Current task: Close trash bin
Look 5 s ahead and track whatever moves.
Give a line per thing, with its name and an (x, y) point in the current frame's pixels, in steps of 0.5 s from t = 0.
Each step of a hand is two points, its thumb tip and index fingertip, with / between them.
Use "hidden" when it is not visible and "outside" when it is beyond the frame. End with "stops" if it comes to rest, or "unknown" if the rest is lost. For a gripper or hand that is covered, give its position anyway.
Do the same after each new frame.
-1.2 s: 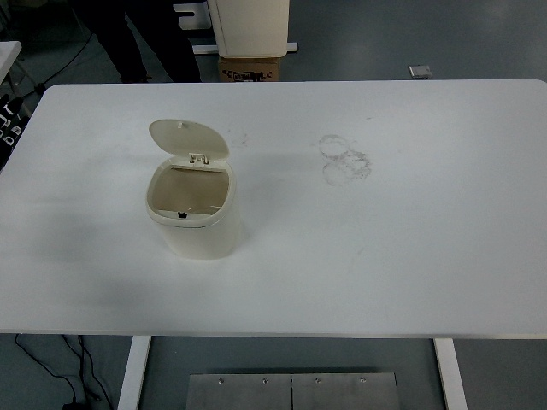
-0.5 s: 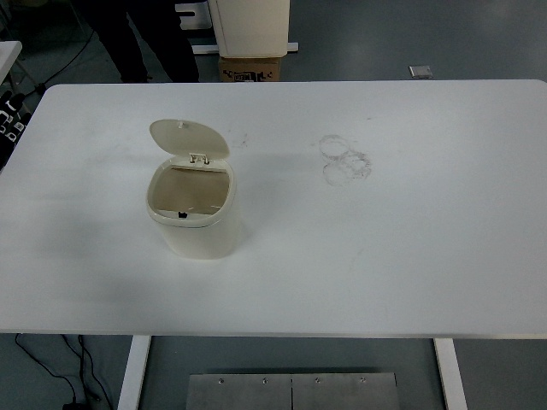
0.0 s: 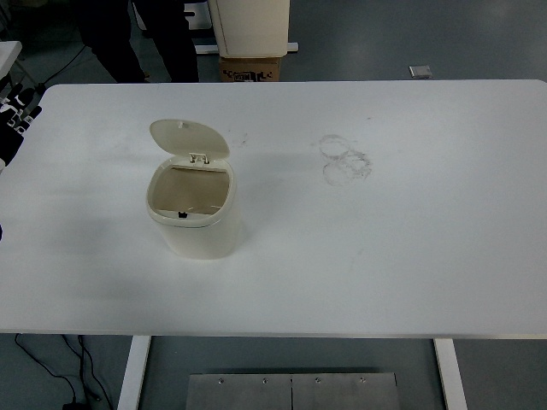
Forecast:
cream trash bin lid: (189, 139) (189, 139) (189, 139) (189, 139) (189, 139) (189, 139) (189, 140) (189, 141) (189, 149) (189, 166) (190, 181)
black and white robot hand: (39, 108)/(31, 91) (51, 90)/(40, 71) (88, 66)/(75, 48) (132, 80)/(127, 65) (153, 118)/(150, 94) (164, 141)/(168, 107) (174, 157)/(188, 116) (181, 172)/(205, 126) (178, 190)/(200, 141) (172, 207)/(183, 164) (165, 225)/(178, 181)

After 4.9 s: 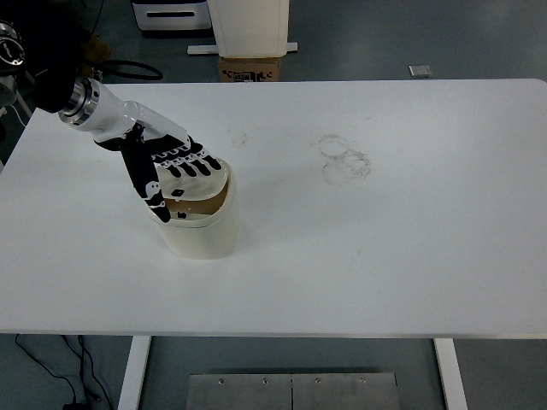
black and white robot hand: (167, 220)/(179, 176) (160, 244)/(174, 198) (156, 242)/(170, 196) (152, 199)/(161, 157) (134, 79)/(128, 49) (104, 38)/(97, 21) (50, 23)/(55, 8) outside (11, 69)/(1, 56) (15, 95)/(4, 87) (24, 111)/(14, 100)

